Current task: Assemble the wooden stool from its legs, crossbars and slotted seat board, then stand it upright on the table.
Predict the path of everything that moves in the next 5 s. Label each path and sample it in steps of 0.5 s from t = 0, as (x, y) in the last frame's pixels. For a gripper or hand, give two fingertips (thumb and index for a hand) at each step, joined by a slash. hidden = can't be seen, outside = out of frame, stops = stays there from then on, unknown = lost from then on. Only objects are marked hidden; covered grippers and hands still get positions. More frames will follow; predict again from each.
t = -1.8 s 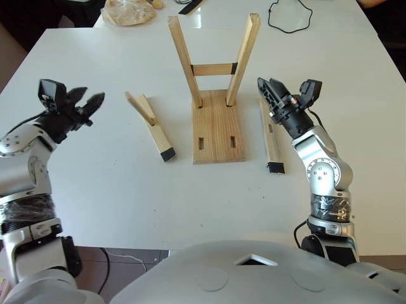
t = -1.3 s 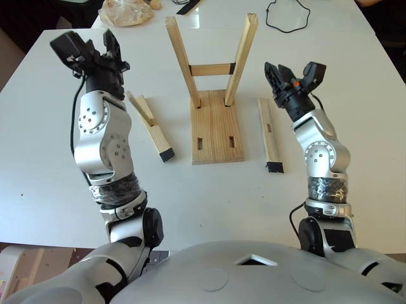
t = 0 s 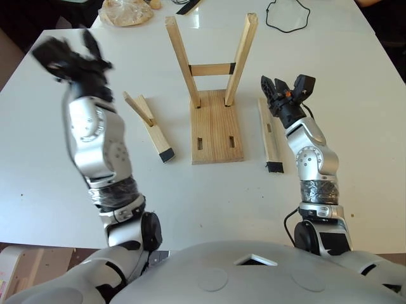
wooden leg with crossbar: (151, 126) (151, 126) (151, 125) (151, 124) (151, 124) (151, 124) (148, 125) (143, 105) (125, 16) (190, 21) (203, 29)
left gripper: (65, 39)/(86, 29) (103, 63)/(114, 45) (112, 63)/(121, 45) (124, 88)/(136, 75) (142, 127)/(157, 119) (149, 130)/(164, 124) (149, 131)/(162, 126) (140, 112)/(152, 109) (108, 2)/(126, 6) (177, 12)/(201, 35) (187, 32)/(209, 57)
right gripper: (263, 76)/(275, 79) (261, 80)/(273, 83) (259, 79)/(273, 81) (260, 83)/(273, 85) (264, 91)/(277, 94) (263, 91)/(275, 94) (262, 91)/(275, 94) (263, 77)/(276, 79) (267, 2)/(284, 3) (261, 0)/(277, 0) (251, 0)/(267, 0)

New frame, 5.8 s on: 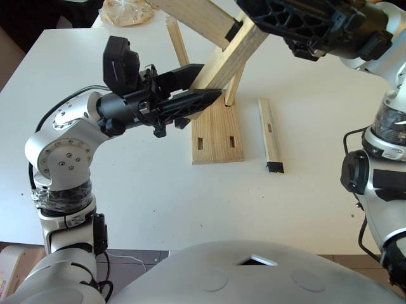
wooden seat board with two attached legs: (216, 101) (216, 101) (216, 101) (216, 101) (218, 102) (221, 106) (228, 97) (219, 96) (221, 94) (223, 88) (223, 87)
wooden leg with crossbar: (223, 43) (228, 46) (251, 81) (254, 103) (254, 109) (254, 118) (257, 109) (244, 110) (248, 106) (263, 91) (266, 87)
left gripper: (204, 65)/(222, 92) (214, 63)/(221, 89) (138, 89)/(154, 85) (106, 95)/(118, 82) (107, 99)/(119, 86) (107, 102)/(119, 89) (109, 101)/(122, 89) (122, 92)/(138, 83) (116, 94)/(132, 85) (106, 108)/(120, 96) (100, 124)/(114, 111)
right gripper: (235, 0)/(251, 0) (237, 15)/(235, 0) (237, 89)/(240, 68) (244, 110)/(246, 92) (244, 118)/(245, 99) (244, 129)/(243, 110) (247, 116)/(249, 99) (233, 118)/(235, 101) (240, 128)/(252, 110) (256, 125)/(273, 117) (265, 144)/(282, 140)

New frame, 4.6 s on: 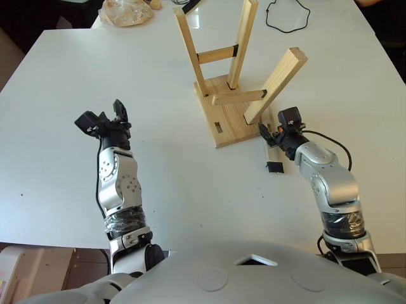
slotted wooden leg with black tip: (270, 135) (273, 136) (287, 128) (277, 100) (250, 60) (230, 41) (222, 52) (207, 59) (178, 65) (149, 72) (199, 104)
left gripper: (103, 111)/(117, 99) (100, 127)/(113, 114) (93, 113)/(107, 99) (117, 78)/(134, 68) (161, 29)/(183, 25) (188, 0)/(214, 0) (191, 0)/(216, 0) (185, 7)/(209, 8) (167, 25)/(186, 30) (149, 44)/(164, 51) (211, 80)/(222, 95)
right gripper: (259, 123)/(278, 118) (266, 149)/(284, 145) (282, 142)/(295, 138) (280, 124)/(291, 113) (266, 99)/(275, 74) (256, 89)/(262, 57) (253, 100)/(257, 69) (263, 88)/(269, 62) (288, 44)/(301, 31) (312, 0)/(333, 0) (311, 20)/(336, 20)

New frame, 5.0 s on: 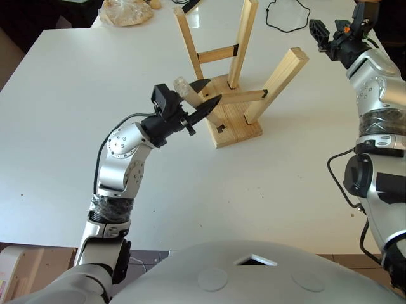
wooden seat board with two attached legs: (223, 87) (216, 95) (206, 105) (204, 100) (201, 98) (202, 98) (202, 98) (202, 98) (203, 99) (202, 101) (199, 104)
wooden leg with crossbar: (266, 87) (256, 100) (244, 115) (244, 105) (243, 99) (245, 100) (245, 100) (245, 100) (243, 104) (238, 112) (232, 117)
slotted wooden leg with black tip: (199, 104) (180, 118) (167, 128) (172, 123) (176, 118) (183, 118) (184, 118) (186, 118) (182, 118) (173, 118) (165, 123)
left gripper: (211, 80)/(222, 95) (195, 98)/(205, 117) (187, 110)/(192, 130) (189, 105)/(197, 123) (191, 100)/(201, 116) (199, 101)/(208, 117) (201, 101)/(209, 117) (202, 102)/(210, 118) (199, 105)/(206, 122) (191, 114)/(196, 132) (166, 123)/(176, 139)
right gripper: (311, 20)/(336, 20) (310, 22)/(334, 22) (306, 33)/(331, 34) (248, 0)/(265, 0) (206, 34)/(209, 32) (209, 86)/(211, 83) (207, 91)/(209, 88) (206, 95)/(208, 93) (233, 41)/(236, 38) (244, 100)/(246, 97) (258, 101)/(260, 99)

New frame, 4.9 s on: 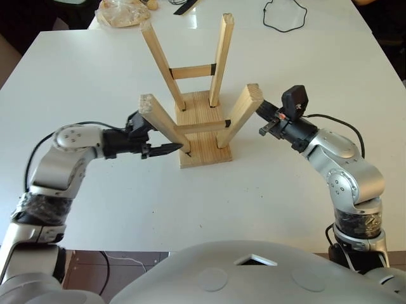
wooden seat board with two attached legs: (199, 105) (202, 104) (202, 104) (203, 104) (207, 103) (207, 103) (207, 103) (206, 103) stops
wooden leg with crossbar: (232, 117) (233, 117) (235, 117) (236, 117) (240, 114) (242, 113) (242, 113) (241, 114) (240, 114) (209, 122) (191, 127)
slotted wooden leg with black tip: (164, 123) (166, 122) (169, 123) (170, 123) (174, 121) (178, 122) (178, 122) (176, 122) (176, 122) (149, 111) (135, 105)
left gripper: (174, 125)/(183, 145) (134, 113)/(148, 116) (144, 99)/(147, 99) (103, 118)/(107, 118) (161, 112)/(165, 113) (140, 37)/(144, 39) (185, 6)/(189, 6) (196, 44)/(199, 47) (140, 87)/(142, 91) (153, 126)/(154, 129) (149, 149)/(150, 152)
right gripper: (253, 103)/(255, 99) (278, 97)/(282, 96) (263, 84)/(266, 83) (333, 97)/(337, 96) (265, 98)/(268, 97) (280, 0)/(284, 0) (255, 12)/(258, 8) (235, 41)/(237, 36) (269, 58)/(272, 54) (232, 131)/(232, 128) (252, 130)/(253, 127)

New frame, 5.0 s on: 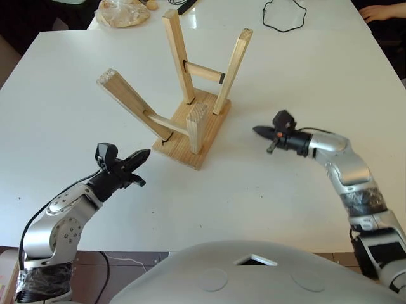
wooden seat board with two attached legs: (204, 105) (206, 104) (206, 104) (219, 113) (232, 122) (232, 122) (232, 122) (232, 122) (232, 122) (232, 117) (230, 125)
wooden leg with crossbar: (191, 127) (192, 126) (193, 126) (183, 132) (173, 139) (173, 139) (173, 139) (170, 128) (168, 115) (170, 87) (180, 90)
slotted wooden leg with black tip: (135, 105) (136, 104) (137, 104) (150, 97) (163, 89) (163, 89) (163, 89) (168, 88) (174, 85) (185, 95) (188, 116)
left gripper: (149, 149)/(150, 152) (170, 147)/(172, 149) (187, 145)/(188, 148) (178, 143)/(180, 145) (145, 130)/(148, 132) (156, 160)/(157, 162) (171, 169)/(172, 172) (169, 167)/(170, 170) (164, 165)/(165, 167) (158, 155)/(159, 158) (159, 147)/(160, 150)
right gripper: (252, 130)/(253, 127) (237, 111)/(238, 108) (208, 102)/(208, 99) (198, 111)/(199, 108) (215, 75)/(217, 71) (297, 73)/(300, 70) (273, 135)/(274, 132) (264, 154)/(265, 152) (267, 161)/(267, 158) (275, 156)/(276, 153) (279, 146)/(280, 143)
human hand on the right: (363, 9)/(359, 13) (371, 23)/(369, 28) (374, 29)/(373, 34) stops

